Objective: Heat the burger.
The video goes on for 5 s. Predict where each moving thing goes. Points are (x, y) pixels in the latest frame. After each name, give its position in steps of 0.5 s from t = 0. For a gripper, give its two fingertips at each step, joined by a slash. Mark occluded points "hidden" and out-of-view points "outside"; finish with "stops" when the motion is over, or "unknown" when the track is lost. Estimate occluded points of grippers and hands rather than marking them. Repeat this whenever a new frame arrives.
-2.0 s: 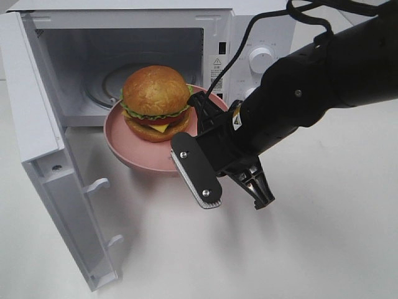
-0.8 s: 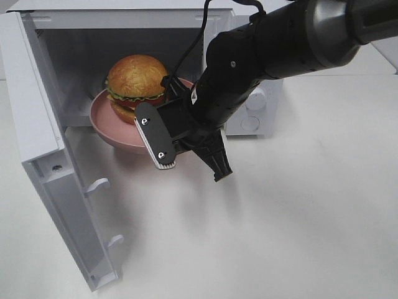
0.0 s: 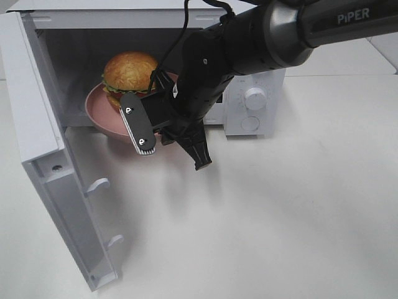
burger: (132, 83) (127, 65) (127, 64) (128, 61) stops
pink plate: (138, 105) (132, 90) (132, 88) (134, 85) stops
right gripper: (159, 94)/(162, 101) (150, 81)/(153, 88) (149, 80)/(152, 87) (150, 78)/(153, 85) (152, 77)/(154, 87) (153, 71)/(156, 94) (156, 66)/(160, 108) (164, 65)/(166, 122) (173, 57)/(173, 127) (197, 57)/(188, 135) (226, 64)/(189, 140)

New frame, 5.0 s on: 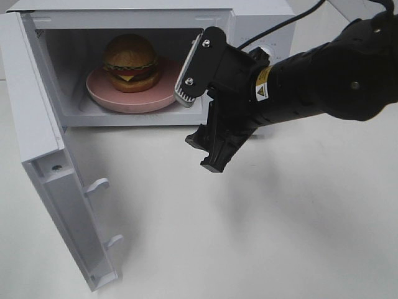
right gripper: (226, 64)/(189, 140) (271, 94)/(228, 150) (320, 117)/(274, 161) (373, 147)/(326, 179) (397, 181)/(386, 204) outside outside outside outside outside outside

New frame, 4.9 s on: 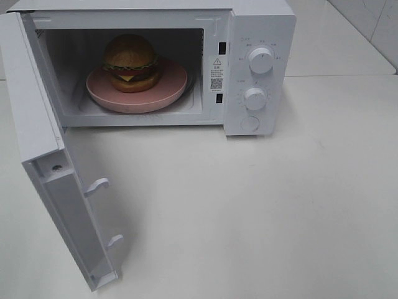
white microwave door: (52, 148) (52, 148) (52, 148) (52, 148) (52, 148) (52, 148) (52, 148) (63, 139) (90, 116) (118, 94) (124, 82)
left gripper: outside outside outside outside outside outside outside outside outside (104, 107)/(109, 111) (135, 85)/(140, 89)

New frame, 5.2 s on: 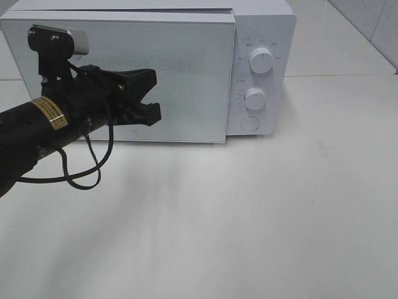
left gripper: (150, 73)/(155, 77) (167, 59)/(171, 62) (184, 46)/(189, 49) (203, 44)/(208, 47) (208, 56)/(213, 59) (204, 82)/(210, 85) (188, 128)/(196, 131) (135, 133)/(143, 136) (33, 96)/(41, 99) outside outside

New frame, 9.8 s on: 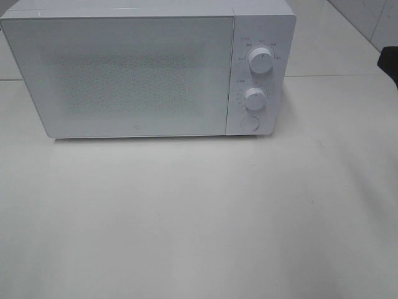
right gripper: (384, 50)/(397, 53) (361, 65)/(397, 67) (371, 79)/(397, 82) (336, 98)/(397, 100) (305, 101)/(368, 103) (295, 128)/(364, 126) (259, 120)/(323, 115) (251, 108)/(309, 104) (244, 97)/(295, 95) (239, 90)/(284, 90) (234, 90)/(277, 91)

